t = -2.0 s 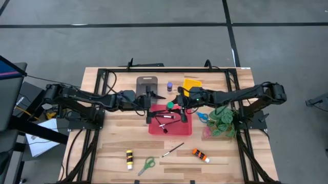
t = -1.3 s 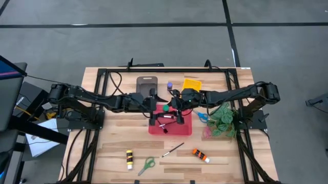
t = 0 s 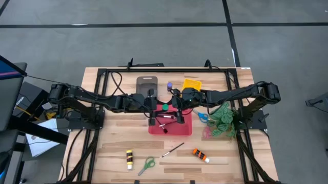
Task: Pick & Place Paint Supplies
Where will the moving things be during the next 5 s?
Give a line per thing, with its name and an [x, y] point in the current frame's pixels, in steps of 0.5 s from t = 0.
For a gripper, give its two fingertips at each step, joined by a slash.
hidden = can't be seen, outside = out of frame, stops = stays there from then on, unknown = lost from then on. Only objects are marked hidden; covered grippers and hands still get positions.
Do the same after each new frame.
green glue stick with white cap: [165, 108] [158, 99] [151, 90] [153, 85] [161, 86] [165, 87] [166, 86] [170, 80] [180, 73] [189, 70] [190, 74]
robot's left gripper: [167, 105]/[167, 110] [156, 95]/[157, 100] [143, 83]/[144, 86] [147, 80]/[148, 81] [156, 80]/[156, 82] [160, 82]/[160, 84] [160, 82]/[160, 85] [162, 80]/[165, 86] [159, 90]/[160, 99] [153, 95]/[154, 101] [152, 97]/[153, 102]
robot's right gripper: [165, 113]/[164, 106] [174, 109]/[174, 100] [175, 102]/[176, 92] [170, 97]/[172, 88] [167, 96]/[170, 86] [168, 94]/[171, 87] [169, 92]/[171, 88] [174, 85]/[176, 81] [183, 77]/[186, 74] [191, 71]/[193, 67] [192, 79]/[194, 76]

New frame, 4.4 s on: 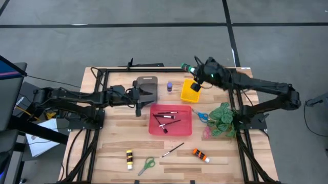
green glue stick with white cap: [189, 68] [190, 74] hidden hidden hidden hidden hidden hidden hidden hidden [191, 86]
robot's right gripper: [191, 72]/[193, 68] [192, 76]/[194, 73] [191, 83]/[192, 80] [189, 82]/[190, 79] [186, 84]/[187, 82] [187, 85]/[188, 82] [190, 85]/[191, 82] stops

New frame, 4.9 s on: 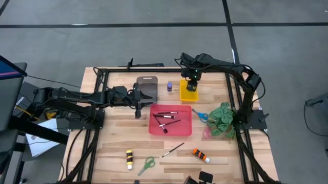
robot's left gripper: [153, 98]/[153, 102] [152, 99]/[153, 103] [151, 100]/[151, 104] [152, 100]/[152, 104] [154, 93]/[155, 97] [155, 89]/[156, 93] [154, 86]/[156, 90] stops
robot's right gripper: [191, 85]/[192, 81] [192, 77]/[194, 72] [187, 84]/[188, 79] [187, 94]/[188, 90] [190, 99]/[190, 94] [192, 109]/[192, 105] [199, 113]/[201, 110] [203, 111]/[204, 108] [201, 118]/[202, 114] [198, 118]/[200, 116] [199, 119]/[201, 117]

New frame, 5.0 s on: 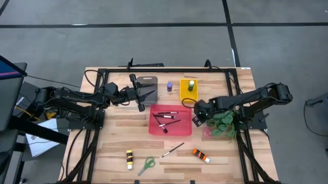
blue scissors: hidden hidden hidden hidden hidden hidden [191, 102] [183, 95] [184, 78] [181, 80] [180, 80]
robot's left gripper: [154, 86]/[156, 90] [154, 86]/[156, 90] [154, 86]/[156, 90] [154, 86]/[156, 90] [154, 86]/[156, 90] [154, 86]/[156, 90] [154, 86]/[156, 90] [154, 86]/[156, 91] [157, 84]/[159, 89] [163, 82]/[166, 89] [166, 84]/[169, 90]
robot's right gripper: [199, 119]/[201, 117] [199, 120]/[202, 118] [201, 119]/[202, 119] [204, 117]/[204, 117] [202, 113]/[202, 113] [200, 110]/[200, 110] [193, 106]/[193, 106] [183, 99]/[183, 99] [183, 82]/[183, 82] [181, 82]/[181, 82] [179, 84]/[179, 84]

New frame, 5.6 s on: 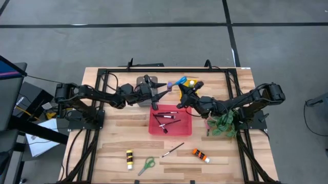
blue scissors: [179, 82] [177, 82] [177, 81] [177, 82] [177, 82] [173, 78] [163, 82] [153, 86] [145, 90] stops
robot's left gripper: [167, 85]/[169, 91] [168, 84]/[170, 90] [168, 83]/[169, 88] [168, 84]/[168, 85] [168, 84]/[168, 84] [165, 79]/[165, 79] [161, 75]/[161, 75] [139, 78]/[139, 78] [140, 87]/[140, 87] [139, 87]/[139, 87] [142, 89]/[142, 89]
robot's right gripper: [179, 84]/[179, 84] [177, 83]/[177, 83] [177, 83]/[177, 83] [177, 84]/[177, 84] [176, 86]/[177, 85] [175, 89]/[176, 87] [179, 89]/[181, 86] [189, 85]/[191, 83] [194, 85]/[196, 83] stops

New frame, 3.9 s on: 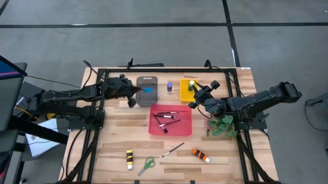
blue scissors: [145, 89] [146, 90] [146, 91] [147, 93] [147, 96] [148, 97] stops
robot's left gripper: [140, 88]/[140, 88] [139, 86]/[139, 86] [141, 89]/[141, 89] [143, 89]/[143, 89] [144, 92]/[144, 92] [143, 93]/[143, 93] [144, 85]/[145, 88] [147, 82]/[148, 86] [153, 88]/[154, 93] [149, 90]/[149, 95] [146, 89]/[147, 94]

